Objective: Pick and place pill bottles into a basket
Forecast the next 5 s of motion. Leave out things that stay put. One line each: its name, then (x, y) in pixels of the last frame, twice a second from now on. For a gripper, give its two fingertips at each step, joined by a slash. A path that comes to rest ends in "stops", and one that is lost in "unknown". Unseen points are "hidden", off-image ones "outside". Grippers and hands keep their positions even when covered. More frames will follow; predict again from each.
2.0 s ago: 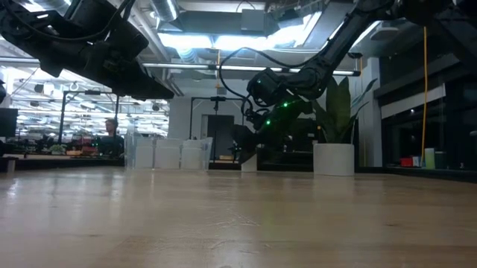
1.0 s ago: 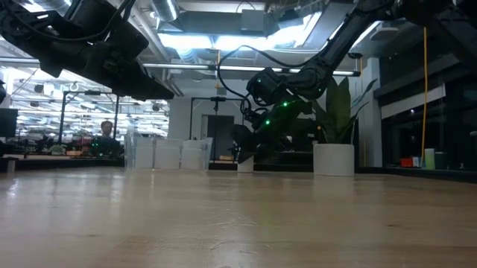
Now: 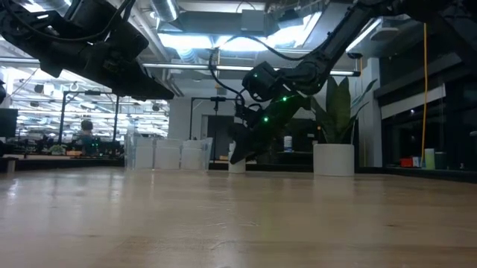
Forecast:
white pill bottle: (237, 157) (231, 155) (222, 136) (217, 112) (220, 101) (224, 110) (223, 108) (222, 106) stops
robot's left gripper: (173, 96)/(173, 96) (173, 96)/(173, 96) (174, 96)/(173, 94) (178, 83)/(170, 76) (181, 74)/(171, 66) (192, 88)/(188, 78) (211, 81)/(211, 73) (214, 81)/(215, 78) (222, 93)/(222, 90) (225, 91)/(225, 86) (225, 94)/(226, 92)
robot's right gripper: (234, 166)/(242, 165) (231, 163)/(236, 162) (217, 139)/(220, 142) (216, 111)/(217, 115) (221, 107)/(221, 111) (226, 115)/(225, 118) (223, 112)/(222, 115) (222, 109)/(220, 112) stops

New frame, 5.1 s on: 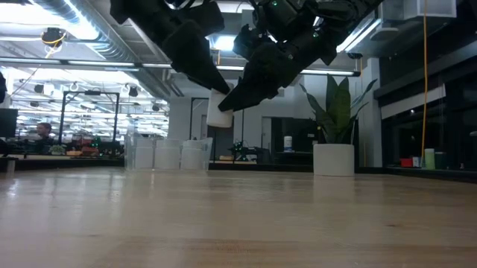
white pill bottle: (221, 105) (221, 105) (221, 105) (199, 91) (178, 77) (166, 85) (155, 96) (154, 100) (150, 119) (146, 139) (146, 150)
robot's left gripper: (227, 95)/(227, 93) (227, 94)/(227, 92) (227, 93)/(226, 91) (213, 81)/(210, 79) (186, 64)/(184, 63) (171, 74)/(171, 72) (159, 87)/(162, 86) (157, 89)/(161, 89) (153, 111)/(158, 111) (148, 125)/(153, 125) (149, 136)/(154, 136)
robot's right gripper: (221, 108)/(220, 111) (222, 109)/(220, 112) (222, 108)/(220, 113) (227, 114)/(225, 119) (232, 118)/(232, 118) (272, 92)/(271, 92) (285, 97)/(285, 97) stops

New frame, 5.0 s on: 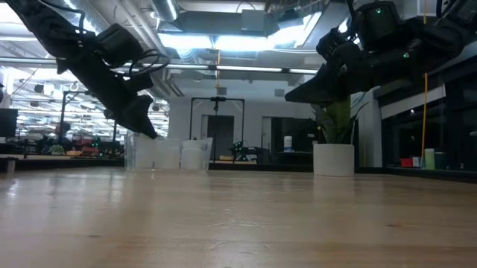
robot's left gripper: (149, 136)/(154, 136) (150, 139)/(156, 140) (150, 139)/(157, 140) (154, 118)/(161, 118) (156, 87)/(157, 86) (140, 72)/(140, 72) (132, 68)/(132, 68) stops
robot's right gripper: (286, 98)/(285, 98) (286, 98)/(285, 98) (286, 98)/(285, 99) (286, 98)/(286, 99) (286, 98)/(285, 98) (284, 94)/(284, 94) (286, 75)/(286, 75) (331, 66)/(331, 66) (359, 58)/(359, 58) (359, 70)/(359, 70) (360, 67)/(360, 67)

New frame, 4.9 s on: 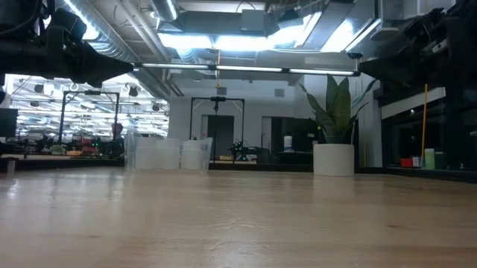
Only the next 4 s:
robot's right gripper: (360, 67)/(360, 67) (361, 66)/(360, 67) (361, 66)/(360, 67) (387, 69)/(385, 70) (393, 57)/(391, 59) stops

